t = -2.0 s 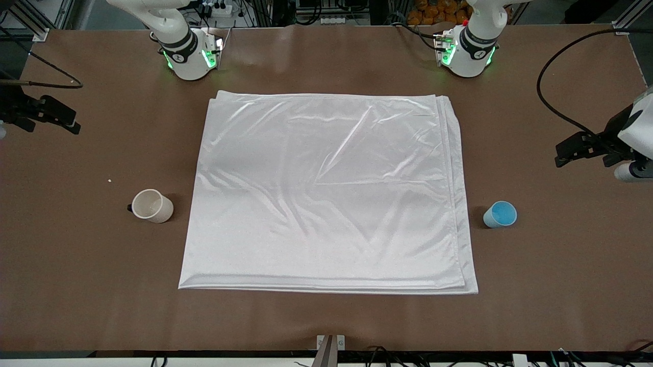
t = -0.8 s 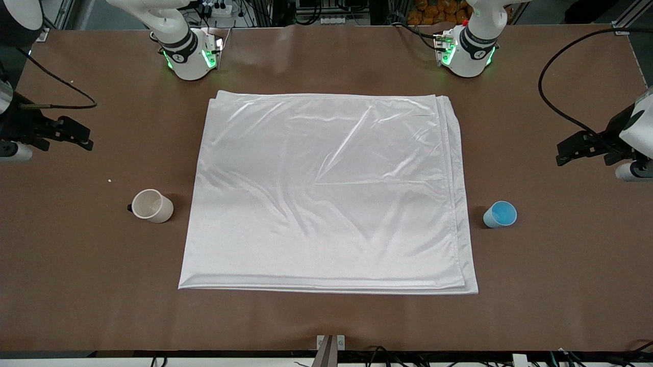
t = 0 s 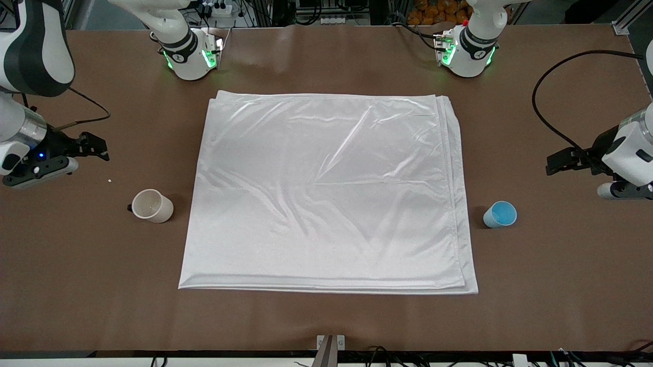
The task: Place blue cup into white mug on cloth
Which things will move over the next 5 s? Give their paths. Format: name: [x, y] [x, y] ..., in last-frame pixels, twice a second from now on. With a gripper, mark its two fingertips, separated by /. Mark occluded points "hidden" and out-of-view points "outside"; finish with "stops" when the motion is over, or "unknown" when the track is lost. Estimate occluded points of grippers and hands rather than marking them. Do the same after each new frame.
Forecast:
white mug: [152, 206] [152, 206] [152, 206] [152, 206] [152, 206] [152, 206] [152, 206] [152, 206] [152, 206] [149, 209] [171, 209]
left gripper: [107, 160]/[108, 152] [110, 171]/[112, 164] [107, 202]/[118, 182] [111, 223]/[124, 196] [125, 227]/[131, 204] [132, 227]/[135, 204] [135, 224]/[136, 206] [136, 221]/[136, 208] [135, 217]/[136, 209] [130, 217]/[132, 210] [151, 217]/[153, 209]
right gripper: [546, 166]/[548, 175] [544, 179]/[546, 189] [528, 193]/[530, 202] [511, 203]/[514, 211] [501, 207]/[506, 215] [497, 209]/[505, 217] [497, 210]/[506, 218] [499, 209]/[507, 216] [503, 212]/[509, 219] stops

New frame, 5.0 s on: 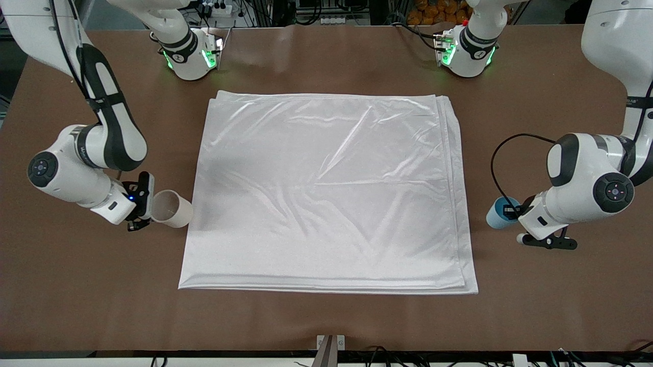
white mug: [171, 209] [213, 205] [254, 194] [284, 185] [298, 185] [310, 185] stops
blue cup: [503, 213] [503, 213] [502, 213] [499, 212] [487, 211] [459, 203] [453, 202] [443, 199] [427, 194] [374, 175] [331, 171]
left gripper: [151, 217]/[153, 209] [193, 213]/[196, 206] [238, 201]/[241, 194] [270, 190]/[273, 183] [285, 189]/[288, 182] [297, 189]/[300, 182] [299, 188]/[302, 181] [293, 193]/[300, 181] [268, 200]/[283, 185] [218, 184]/[234, 167] [144, 165]/[162, 136]
right gripper: [505, 210]/[511, 217] [505, 210]/[511, 217] [504, 210]/[510, 217] [501, 209]/[507, 216] [489, 207]/[495, 216] [459, 199]/[466, 207] [453, 198]/[459, 206] [443, 195]/[449, 203] [427, 190]/[433, 198] [372, 171]/[378, 179] [328, 167]/[333, 176]

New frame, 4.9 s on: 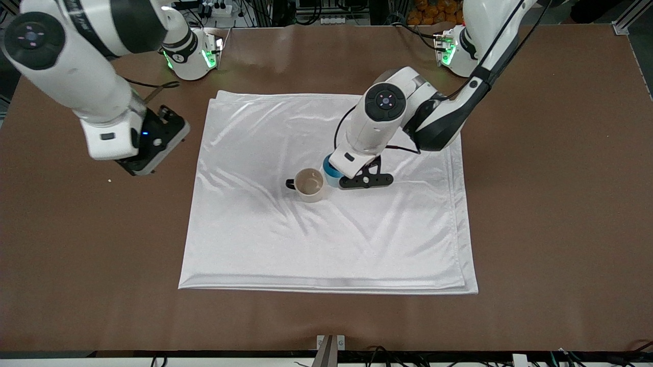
blue cup: [336, 170] [311, 176] [307, 178] [307, 180] [311, 183] stops
left gripper: [152, 171]/[173, 138] [110, 137]/[111, 126] [72, 140]/[74, 131] [74, 147]/[77, 138] [72, 150]/[76, 141] [71, 151]/[75, 142] [70, 151]/[75, 143] [70, 153]/[74, 144] [70, 154]/[74, 145] stops
right gripper: [333, 166]/[338, 174] [307, 173]/[312, 181] [303, 176]/[308, 185] [303, 178]/[308, 186] [304, 183]/[310, 191] [325, 192]/[335, 202] [389, 206]/[398, 216] [432, 205]/[440, 214] [489, 190]/[494, 200] [531, 175]/[533, 185] [550, 162]/[553, 171]

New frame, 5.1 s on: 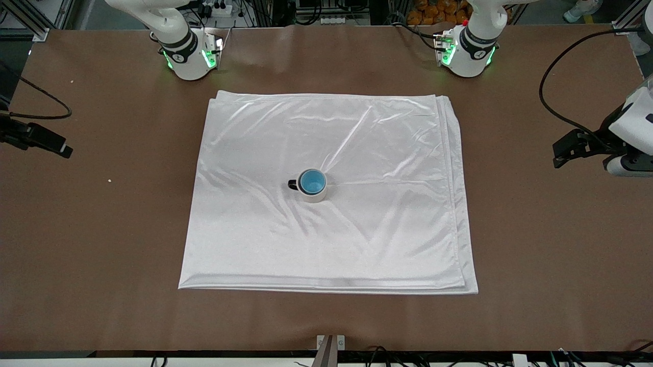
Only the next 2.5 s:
right gripper: [553, 159]/[556, 168] [558, 147]/[561, 156] [558, 144]/[561, 153] stops

